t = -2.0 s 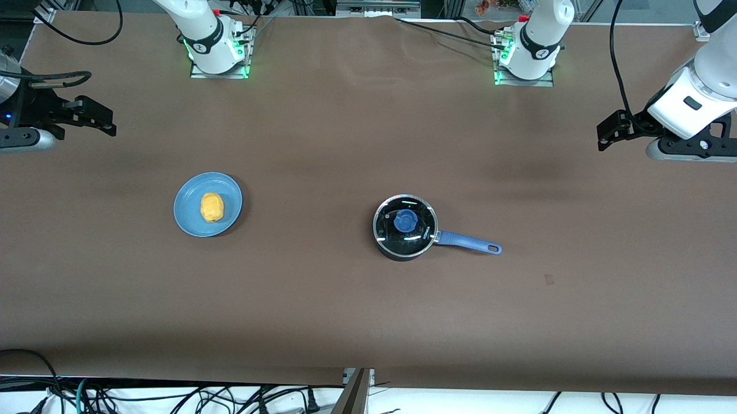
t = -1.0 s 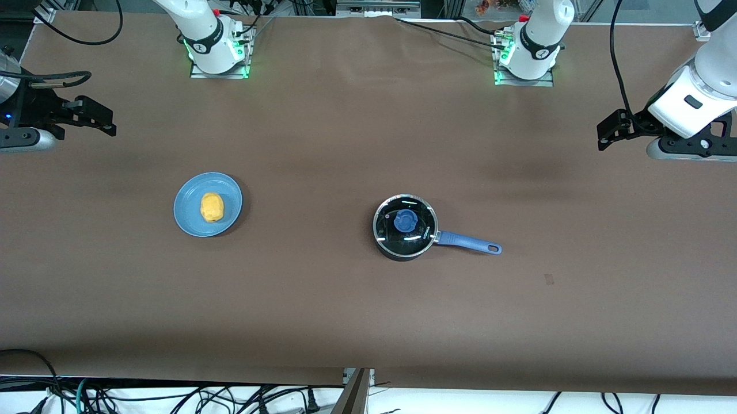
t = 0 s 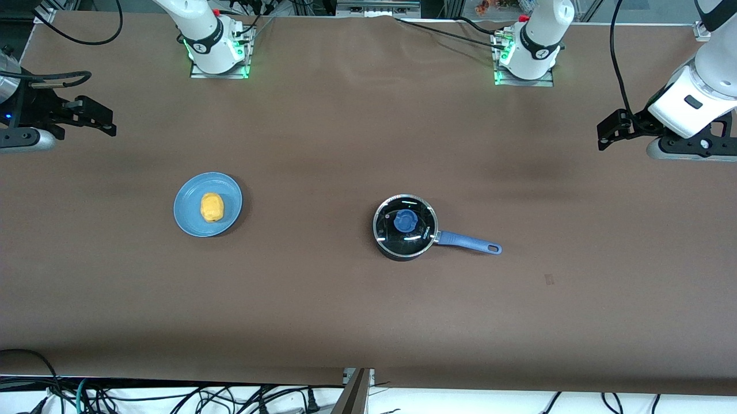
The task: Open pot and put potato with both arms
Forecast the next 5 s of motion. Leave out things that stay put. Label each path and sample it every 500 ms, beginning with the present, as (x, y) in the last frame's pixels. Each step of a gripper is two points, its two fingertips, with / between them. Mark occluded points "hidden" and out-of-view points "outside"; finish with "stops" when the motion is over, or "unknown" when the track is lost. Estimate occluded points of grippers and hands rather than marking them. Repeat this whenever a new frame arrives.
robot's left gripper: (601, 146)/(649, 148) (601, 146)/(649, 148) (592, 145)/(638, 148) (580, 168)/(622, 171) (543, 179)/(580, 180) (434, 211)/(468, 210) (390, 219)/(423, 217) (391, 221)/(424, 225) (392, 219)/(424, 224) (392, 219)/(424, 224) (397, 221)/(417, 224)
robot's right gripper: (65, 134)/(112, 131) (65, 134)/(112, 131) (65, 134)/(112, 131) (65, 134)/(112, 132) (68, 137)/(115, 134) (98, 181)/(140, 178) (143, 203)/(178, 200) (175, 207)/(206, 205) (190, 207)/(220, 205) (193, 209)/(222, 207) (200, 210)/(218, 209)

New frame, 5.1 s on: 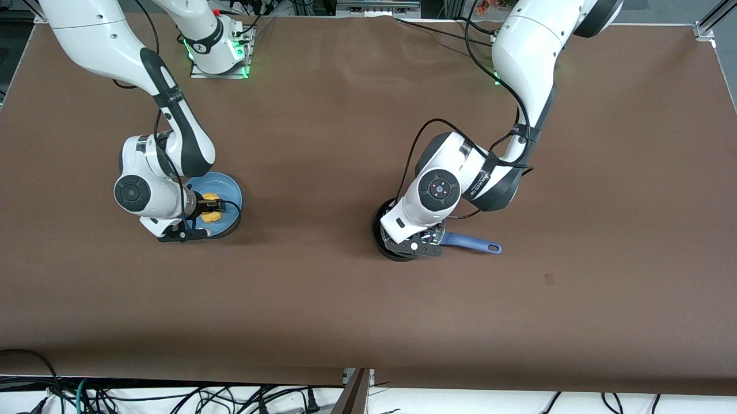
yellow potato: (211, 208) (234, 209) (258, 210) (293, 213) (342, 217) (392, 222) (398, 222) (403, 236) (405, 238) (399, 236) (398, 236)
glass lid with blue knob: (407, 225) (445, 223) (484, 220) (515, 216) (539, 211) (563, 205) (573, 214) stops
robot's left gripper: (397, 221)/(417, 224) (403, 219)/(423, 221) (460, 216)/(481, 220) (526, 202)/(545, 210) (542, 190)/(559, 202) (558, 194)/(573, 205) (568, 205)/(582, 216) (576, 209)/(599, 228) (579, 215)/(610, 230) (576, 176)/(620, 184) (584, 165)/(631, 169)
robot's right gripper: (199, 210)/(218, 209) (191, 218)/(211, 216) (220, 216)/(241, 216) (305, 211)/(326, 217) (360, 230)/(377, 239) (387, 220)/(404, 228) (392, 218)/(408, 226) (387, 215)/(412, 227) (354, 214)/(384, 224) (260, 221)/(298, 220) (151, 200)/(194, 191)

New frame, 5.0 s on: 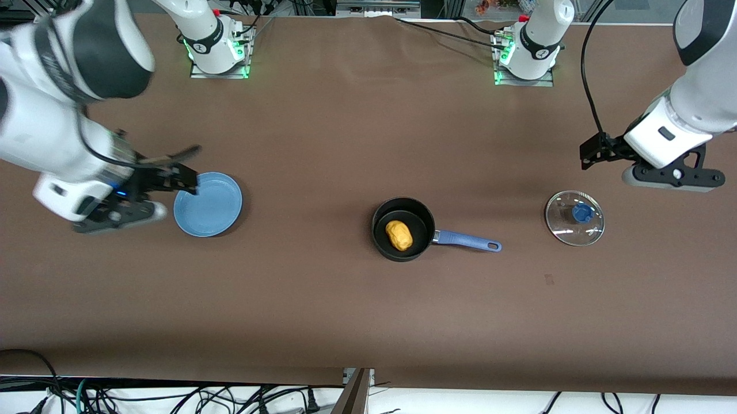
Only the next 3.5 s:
robot's left gripper: (584, 165)/(631, 169) (602, 165)/(647, 165) (611, 161)/(656, 159) (628, 165)/(675, 161) (621, 163)/(667, 159) stops
robot's right gripper: (151, 200)/(194, 191) (95, 165)/(142, 158) (51, 143)/(102, 139) stops

